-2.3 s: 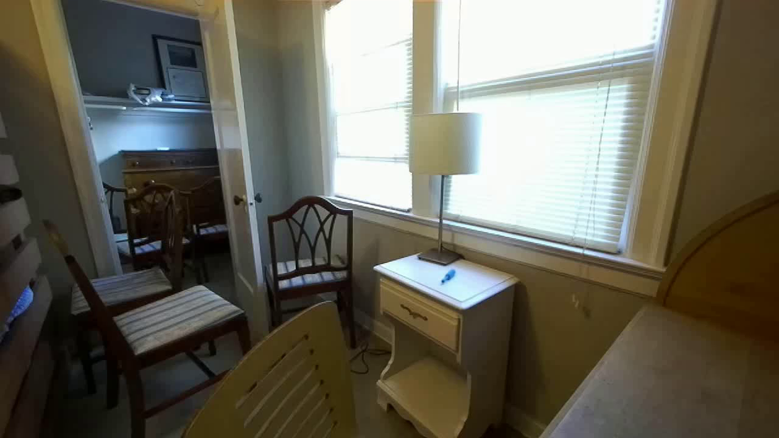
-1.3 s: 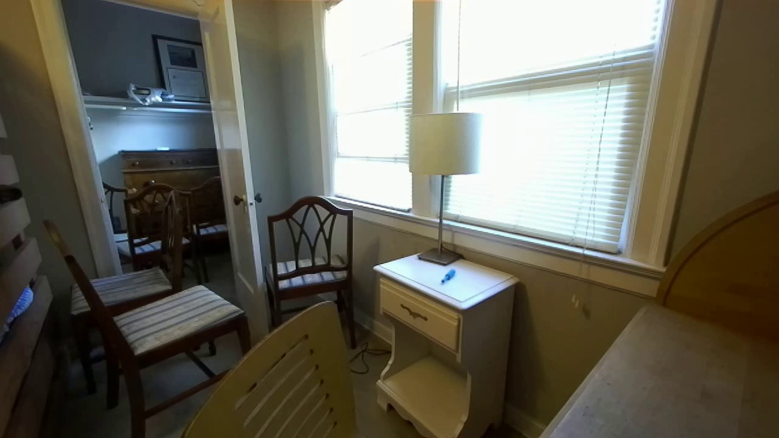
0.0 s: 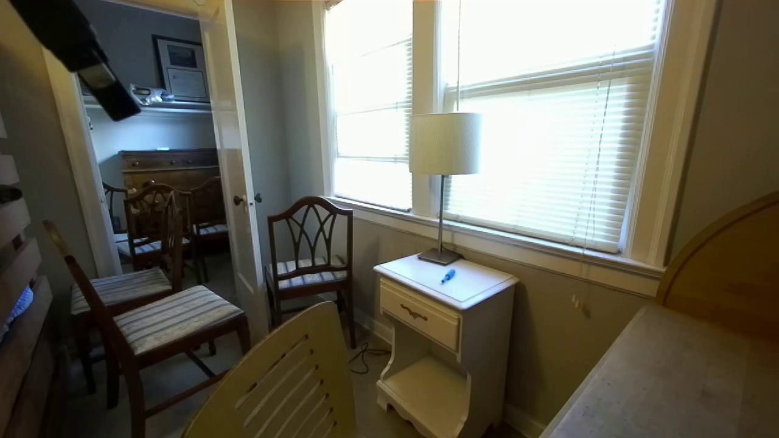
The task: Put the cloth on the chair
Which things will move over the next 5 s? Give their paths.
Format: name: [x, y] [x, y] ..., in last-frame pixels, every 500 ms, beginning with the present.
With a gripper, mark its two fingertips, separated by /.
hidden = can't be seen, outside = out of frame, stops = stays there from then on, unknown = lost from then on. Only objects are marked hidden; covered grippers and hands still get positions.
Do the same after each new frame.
gripper: [132, 115]/[132, 113] [202, 166]/[202, 153] [204, 166]/[205, 153] [258, 155]/[245, 150] [405, 154]/[351, 160] [518, 208]/[438, 211] [545, 250]/[463, 240] [579, 277]/[495, 261] [541, 334]/[486, 310] [549, 393]/[493, 366] outside/[486, 417]

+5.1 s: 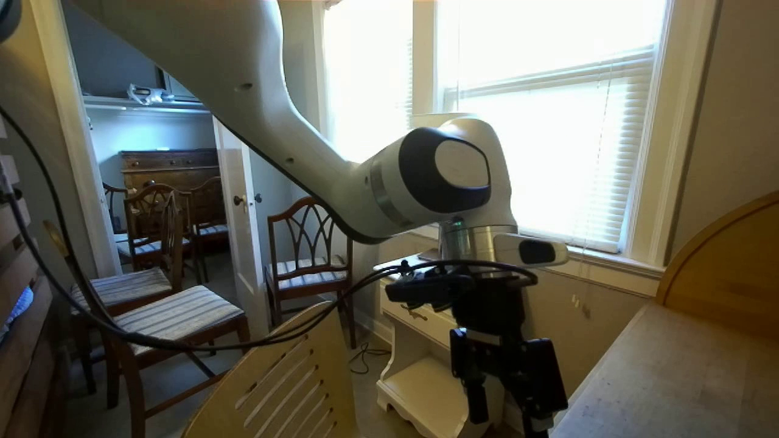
blue cloth: hidden hidden hidden hidden hidden hidden hidden [553, 412] [501, 392] [450, 371] [408, 353]
gripper: outside/[484, 422] outside outside outside outside outside outside [536, 358]/[536, 358] [489, 220]/[489, 221] [444, 209]/[443, 209] [416, 228]/[415, 228]

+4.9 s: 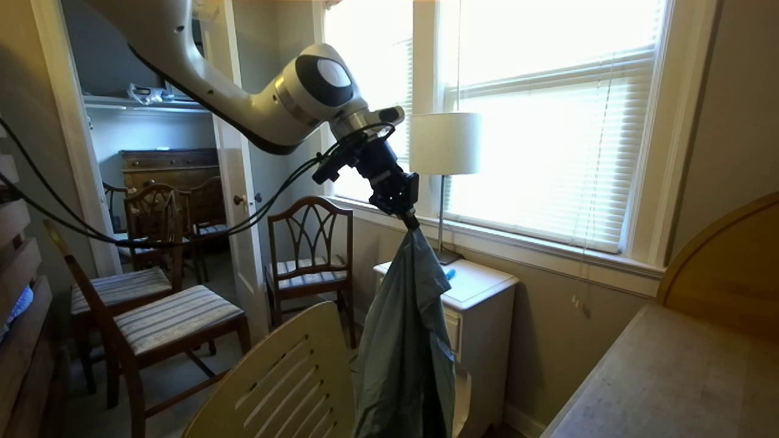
blue cloth: [405, 353] [376, 363] [339, 374] [314, 377] [314, 366] [317, 359] [328, 325] [325, 294] [319, 293] [311, 300] [297, 304]
gripper: [417, 226]/[416, 226] [404, 255]/[404, 255] [317, 278]/[317, 277] [283, 272]/[283, 272] [294, 250]/[294, 250] [299, 247]/[298, 247] [316, 193]/[316, 193] [279, 179]/[279, 179] [271, 191]/[270, 191] [254, 200]/[254, 200] [240, 220]/[240, 220]

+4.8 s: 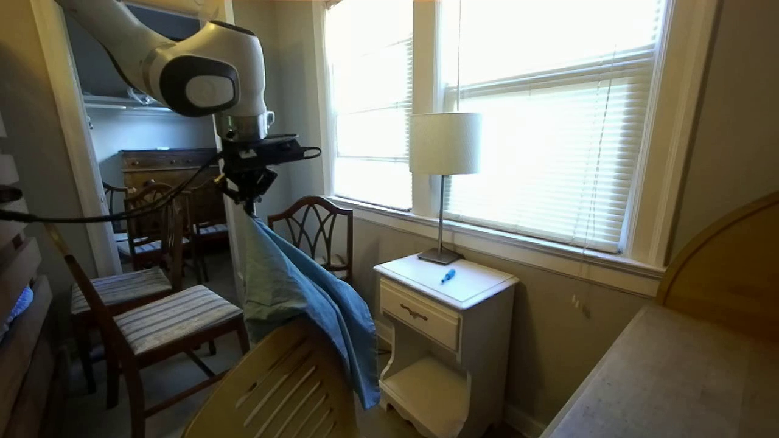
blue cloth: [307, 304] [283, 304] [291, 304] [293, 312] [291, 319] [281, 326] [268, 335] [258, 345] [251, 352] [236, 371] [243, 387]
gripper: [251, 212]/[251, 212] [217, 231]/[216, 231] [245, 220]/[245, 220] [249, 232]/[249, 232] [242, 259]/[241, 259] [236, 273]/[236, 273] [211, 288]/[211, 288] [217, 291]/[217, 291] [249, 306]/[250, 306] [277, 325]/[277, 324] [281, 373]/[282, 373]

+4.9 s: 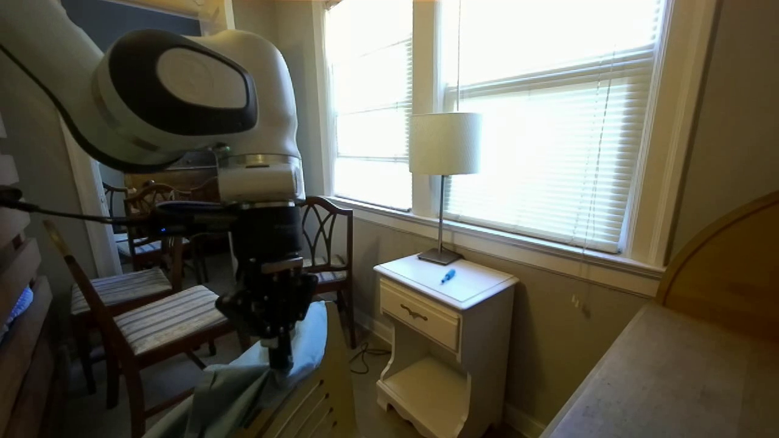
blue cloth: [242, 384] [247, 394] [270, 389] [344, 368] [349, 371] [352, 367] [339, 347] [326, 337] [324, 339] stops
gripper: [284, 364]/[285, 363] [278, 373]/[279, 373] [337, 325]/[337, 325] [406, 239]/[406, 239] [409, 244]/[410, 244] [410, 239]/[410, 239] [378, 201]/[378, 201] [354, 187]/[354, 187] [335, 202]/[335, 201] [339, 210]/[340, 209] [324, 213]/[325, 213]

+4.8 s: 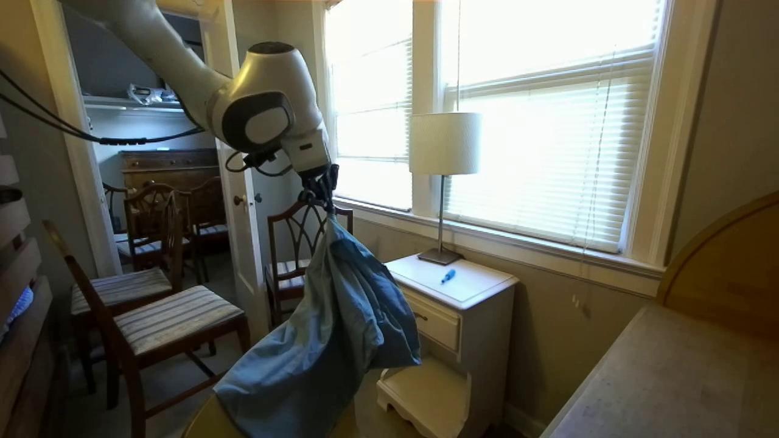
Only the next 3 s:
blue cloth: [325, 343] [318, 346] [311, 348] [304, 351] [299, 356] [296, 362] [295, 369]
gripper: [331, 209]/[331, 209] [317, 223]/[317, 223] [301, 227]/[301, 227] [270, 231]/[271, 231] [234, 267]/[234, 267] [219, 281]/[225, 278] [237, 272]/[259, 259]

